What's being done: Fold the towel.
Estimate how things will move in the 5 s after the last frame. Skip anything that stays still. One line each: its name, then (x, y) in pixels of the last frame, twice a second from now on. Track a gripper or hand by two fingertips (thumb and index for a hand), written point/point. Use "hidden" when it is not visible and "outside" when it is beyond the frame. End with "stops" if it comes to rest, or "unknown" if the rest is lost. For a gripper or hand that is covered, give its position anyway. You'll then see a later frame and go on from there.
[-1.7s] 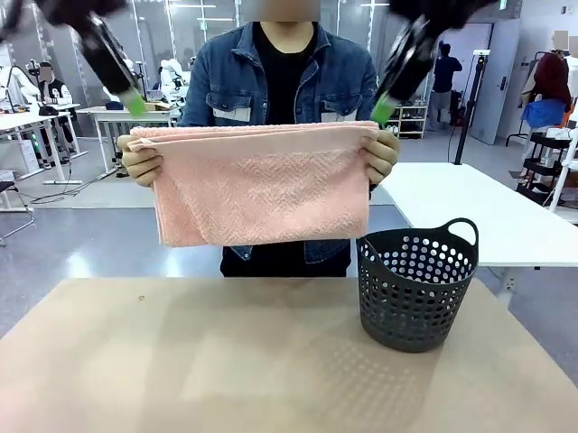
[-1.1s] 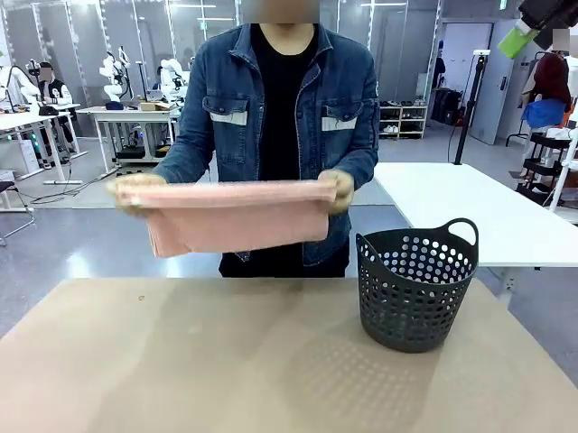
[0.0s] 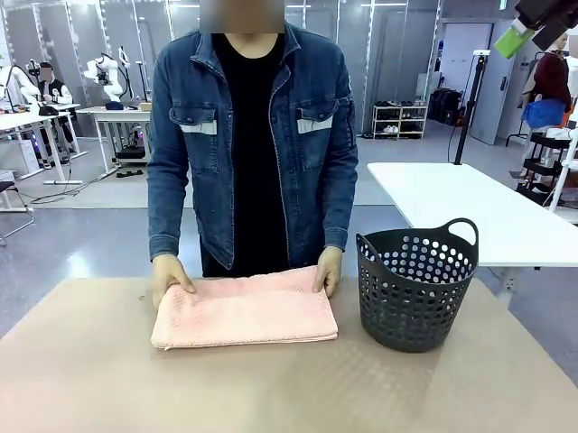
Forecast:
pink towel: (246, 310) (257, 309) (268, 308) (273, 319) (268, 344) (263, 365) stops
black perforated basket: (416, 287) (416, 287) (416, 287) (416, 287) (416, 287) (416, 287) (416, 287) (410, 278) (409, 252) (431, 177) (441, 171)
hand on the left: (193, 290)/(166, 303) (231, 271)/(214, 288) (269, 252)/(261, 273) (263, 265)/(262, 277) (200, 248)/(196, 254) (192, 266)/(191, 275) (197, 280)/(188, 292) (207, 279)/(198, 291) (231, 277)/(223, 288) (308, 267)/(300, 277) (360, 246)/(349, 255)
hand on the right: (316, 290)/(328, 296) (311, 292)/(323, 299) (305, 293)/(319, 301) (304, 299)/(317, 311) (289, 316)/(315, 332) (303, 327)/(320, 353) (364, 234)/(356, 241) (373, 231)/(370, 234) (383, 215)/(385, 215) (397, 157)/(400, 161) (411, 155)/(410, 168)

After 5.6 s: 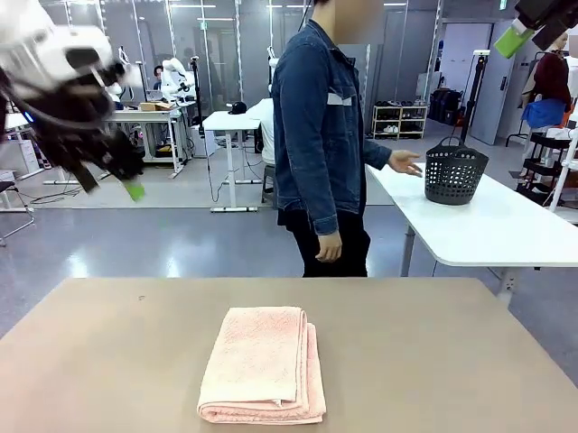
pink towel: (263, 365) (263, 365) (263, 365) (263, 365) (263, 365) (263, 365) (267, 366) (269, 366) (269, 366) (269, 366) (199, 362)
hand on the left: (339, 253)/(324, 262) outside outside outside outside (375, 236)/(361, 242) (374, 233)/(359, 239) (376, 236)/(361, 243) (377, 240)/(361, 247) stops
hand on the right: (420, 156)/(423, 171) (402, 198)/(403, 211) (385, 239)/(384, 251) (375, 261)/(372, 272) (377, 256)/(373, 267) outside outside outside outside outside outside
robot's left gripper: (140, 199)/(97, 191) (199, 297)/(158, 296) (211, 328)/(177, 329) (220, 348)/(189, 352) (229, 353)/(200, 362) (237, 354)/(211, 365) (238, 363)/(235, 366) (238, 365)/(232, 368) (236, 364)/(233, 367) (236, 364)/(233, 367) (207, 360)/(204, 362)

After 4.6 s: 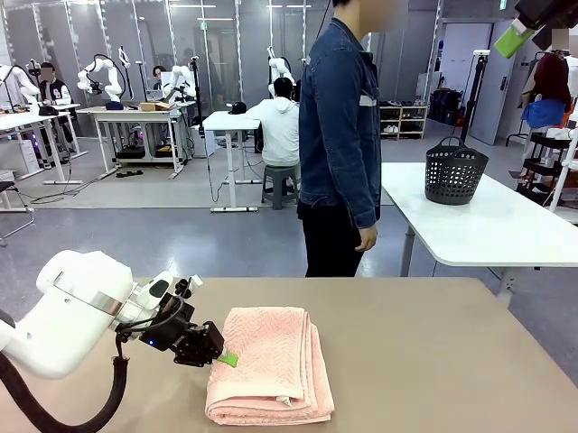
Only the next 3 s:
pink towel: (269, 366) (182, 361) (103, 356) (60, 347) (50, 348) stops
hand on the left: (373, 243)/(356, 250) (378, 241)/(361, 248) (381, 239)/(365, 246) stops
robot's left gripper: (236, 364)/(233, 367) (188, 359)/(185, 362) (65, 349)/(63, 352) (10, 337)/(8, 340) (7, 336)/outside outside outside

